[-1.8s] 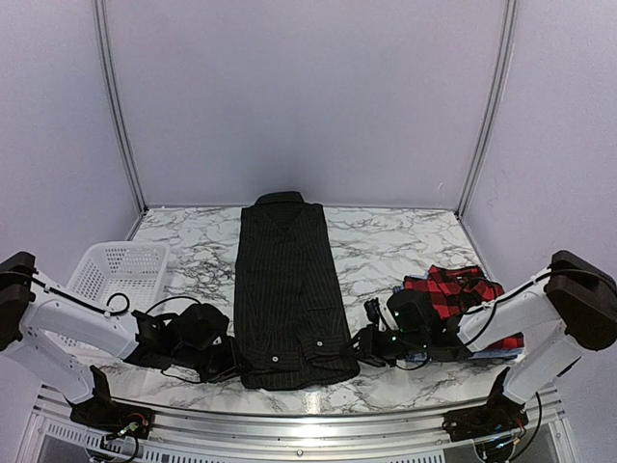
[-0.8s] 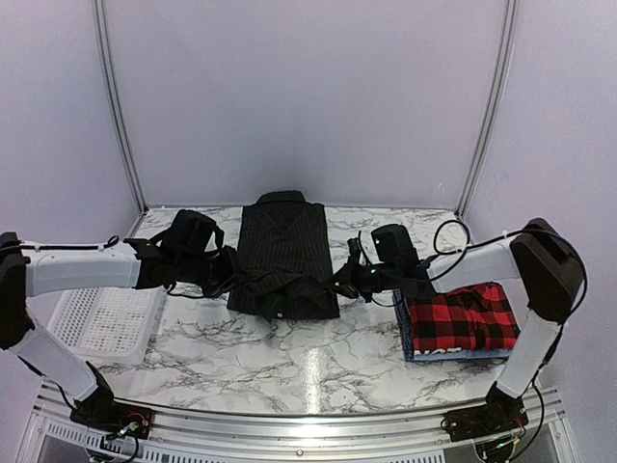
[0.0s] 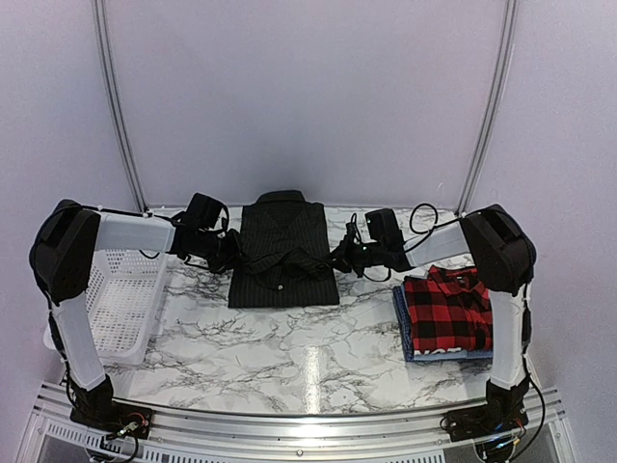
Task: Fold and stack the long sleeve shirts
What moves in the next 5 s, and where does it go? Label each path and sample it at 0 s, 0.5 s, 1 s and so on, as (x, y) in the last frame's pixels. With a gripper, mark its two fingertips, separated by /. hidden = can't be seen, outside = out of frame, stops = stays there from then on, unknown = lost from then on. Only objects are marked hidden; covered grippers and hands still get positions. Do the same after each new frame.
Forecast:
robot's left gripper: (248, 260)/(248, 260) (242, 265)/(255, 254) (225, 250)/(249, 233) (243, 254)/(246, 253) (252, 258)/(253, 258) (249, 259)/(249, 258) (249, 258)/(249, 258) (249, 259)/(249, 258) (250, 257)/(251, 257) (239, 250)/(253, 245) (236, 275)/(245, 271)
robot's right gripper: (324, 260)/(324, 260) (322, 248)/(330, 256) (328, 239)/(342, 247) (300, 236)/(311, 238) (293, 254)/(306, 253) (307, 238)/(325, 236) (304, 253)/(317, 251) (296, 252)/(318, 248) (294, 257)/(319, 251) (299, 255)/(325, 249) (322, 272)/(343, 268)

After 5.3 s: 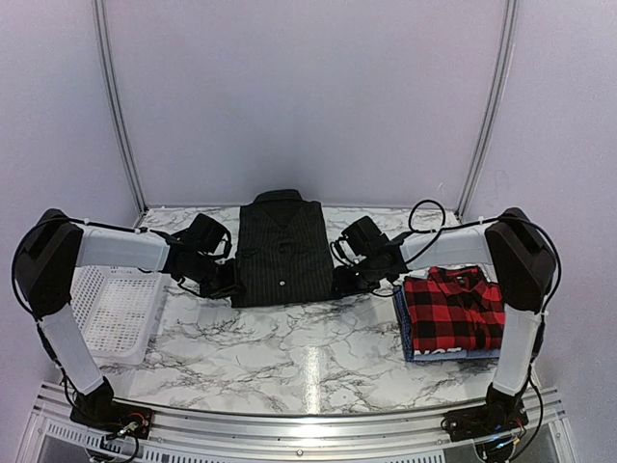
black pinstriped shirt: (284, 253) (284, 253) (284, 253) (284, 253) (284, 253) (285, 254) (286, 261) (284, 278) (287, 250) (286, 243) (294, 286)
robot's left gripper: (240, 292)/(245, 290) (235, 303)/(239, 301) (228, 296)/(235, 293) (225, 305)/(234, 302) (232, 305)/(239, 303) (240, 305)/(240, 305) (236, 314)/(236, 314) (227, 327)/(227, 327) (241, 237)/(241, 237) (251, 234)/(251, 234) (251, 273)/(251, 273)
robot's right gripper: (333, 290)/(348, 288) (338, 295)/(349, 294) (336, 290)/(347, 289) (335, 295)/(344, 294) (335, 299)/(343, 298) (337, 298)/(338, 298) (341, 308)/(341, 308) (344, 328)/(344, 328) (332, 221)/(332, 221) (323, 232)/(323, 232) (335, 267)/(336, 267)

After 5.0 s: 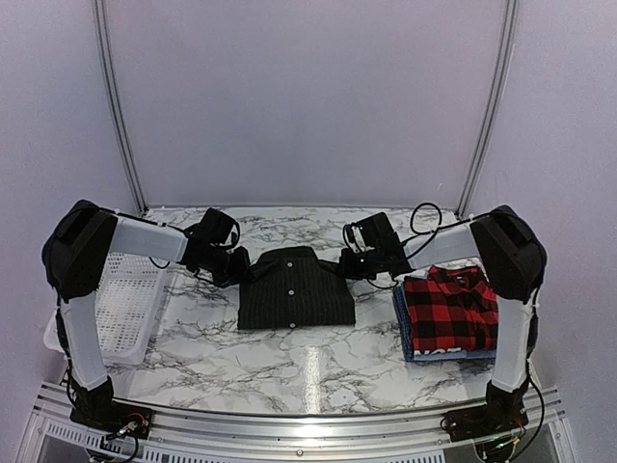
black pinstriped shirt: (295, 289) (293, 295) (285, 282) (282, 278) (282, 278) (282, 277) (281, 275) (281, 274) (281, 274) (286, 277) (294, 288)
robot's left gripper: (251, 276)/(251, 276) (241, 275)/(241, 275) (238, 254)/(240, 252) (226, 227)/(236, 222) (251, 256)/(251, 256) (256, 249)/(257, 249) (255, 248)/(259, 247) (242, 246)/(259, 241) (218, 262)/(237, 257) (218, 271)/(238, 265) (217, 299)/(237, 292)
robot's right gripper: (336, 269)/(337, 269) (343, 263)/(343, 263) (334, 246)/(338, 247) (314, 229)/(327, 229) (287, 252)/(293, 251) (290, 251)/(299, 250) (306, 254)/(315, 254) (322, 256)/(332, 256) (277, 252)/(293, 248) (277, 293)/(296, 284) (280, 312)/(302, 301)

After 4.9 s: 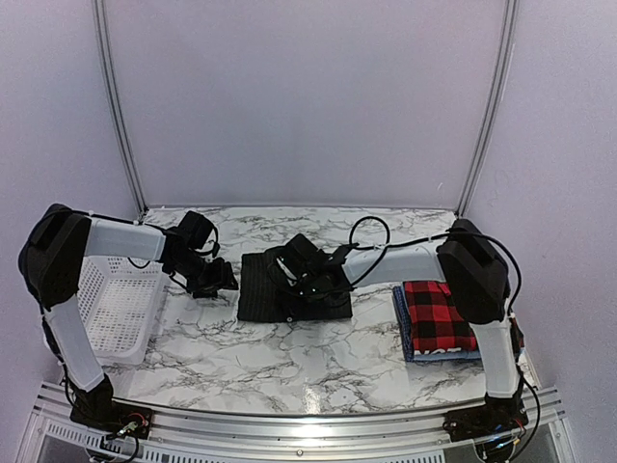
black pinstriped shirt: (294, 287) (293, 293) (293, 293) (291, 292) (274, 290) (256, 288) (249, 288) (247, 285) (211, 266) (265, 266) (291, 272)
robot's left gripper: (218, 294)/(237, 288) (217, 294)/(237, 284) (232, 303)/(249, 296) (241, 298)/(253, 295) (246, 296)/(246, 296) (212, 279)/(212, 279) (204, 280)/(204, 280) (203, 271)/(203, 271) (195, 238)/(195, 238) (278, 231)/(278, 231) (335, 279)/(335, 279)
robot's right gripper: (282, 306)/(303, 295) (278, 302)/(301, 292) (319, 293)/(342, 286) (332, 302)/(355, 296) (332, 301)/(355, 295) (328, 287)/(352, 282) (303, 294)/(320, 289) (301, 301)/(313, 297) (246, 300)/(259, 297) (291, 290)/(311, 289) (348, 244)/(372, 246)

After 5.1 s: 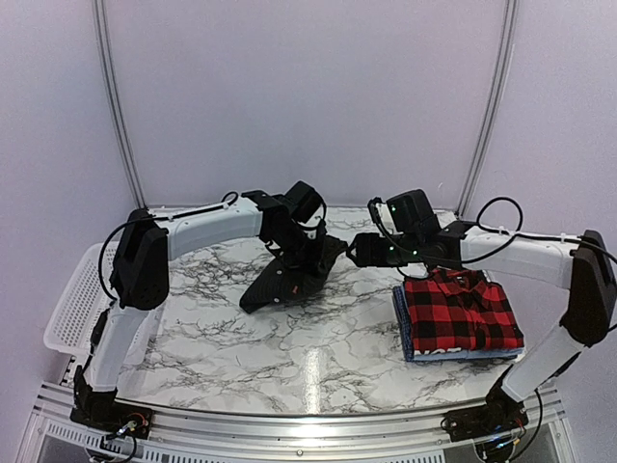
black pinstriped shirt: (291, 273) (253, 264) (217, 260) (211, 246) (279, 252) (303, 268) (303, 268) (299, 273) (289, 286) (279, 299) (272, 308)
robot's left gripper: (323, 272)/(323, 272) (259, 228)/(259, 228) (195, 232)/(195, 232) (193, 200)/(193, 200) (315, 261)/(342, 256) (257, 225)/(287, 215) (237, 294)/(256, 289) (257, 285)/(262, 283) (252, 294)/(252, 294) (211, 337)/(216, 337) (205, 302)/(231, 299)
robot's right gripper: (348, 251)/(372, 252) (344, 258)/(368, 258) (337, 266)/(360, 265) (335, 265)/(358, 264) (349, 253)/(375, 252) (340, 269)/(365, 267) (339, 277)/(361, 275) (344, 290)/(363, 288) (341, 296)/(344, 295) (324, 337)/(334, 334) (346, 300)/(372, 295)

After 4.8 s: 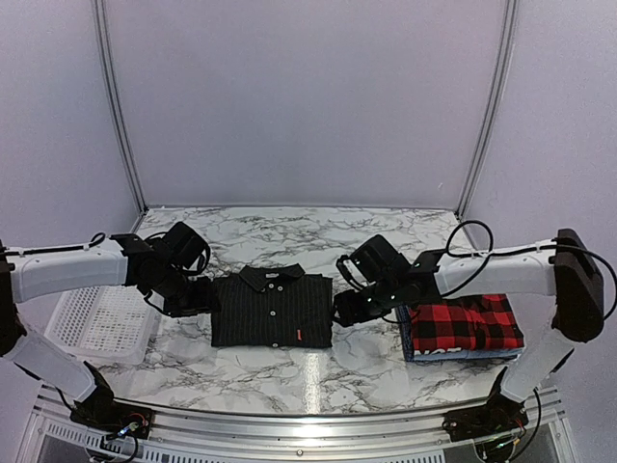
stack of red plaid and blue shirts: (458, 314) (458, 314) (458, 314) (458, 314) (457, 313) (455, 305) (450, 289) (449, 287) (449, 287) (441, 282) (415, 267)
robot's left gripper: (198, 313)/(220, 310) (238, 302)/(267, 302) (249, 301)/(277, 301) (252, 301)/(280, 300) (252, 301)/(280, 301) (252, 301)/(280, 301) (250, 300)/(278, 299) (249, 301)/(277, 301) (250, 301)/(278, 301) (247, 305)/(275, 305) (241, 303)/(269, 303)
robot's right gripper: (333, 315)/(354, 310) (377, 284)/(414, 280) (422, 292)/(463, 293) (429, 350)/(468, 352) (417, 363)/(455, 368) (410, 352)/(448, 352) (392, 324)/(429, 322) (427, 263)/(462, 276) (494, 280)/(517, 307) (485, 275)/(497, 304) (443, 253)/(457, 278)

